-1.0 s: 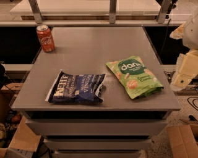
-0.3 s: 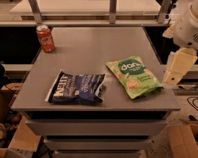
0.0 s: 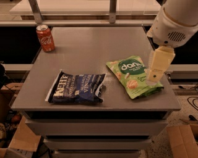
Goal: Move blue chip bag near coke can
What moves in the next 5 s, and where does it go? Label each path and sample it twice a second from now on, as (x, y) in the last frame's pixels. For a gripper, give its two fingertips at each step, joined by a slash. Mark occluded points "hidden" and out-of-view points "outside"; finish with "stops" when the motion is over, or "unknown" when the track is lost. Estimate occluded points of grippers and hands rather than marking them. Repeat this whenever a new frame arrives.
blue chip bag: (77, 88) (77, 88) (77, 88) (76, 88) (76, 88) (76, 87) (74, 85) (76, 71) (76, 66) (76, 58) (76, 50)
robot gripper: (151, 83)/(148, 35) (124, 89)/(123, 44) (100, 98)/(100, 56) (92, 98)/(92, 64) (85, 99)/(84, 73) (79, 97)/(79, 80) (78, 91)/(78, 83) (79, 77)/(79, 70) (79, 71)/(79, 64) (79, 62)/(79, 57) (78, 54)/(78, 49)

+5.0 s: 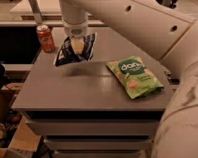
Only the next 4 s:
blue chip bag: (76, 50) (74, 46) (74, 44) (72, 42) (70, 40) (69, 39) (69, 39) (69, 44) (69, 44)
robot gripper: (78, 54)/(78, 49) (77, 50)/(77, 45) (76, 48)/(76, 44) (74, 46)/(74, 41) (72, 44)/(72, 39) (72, 43)/(71, 39) (71, 43)/(71, 39) (71, 49)/(71, 36) (71, 53)/(71, 33)

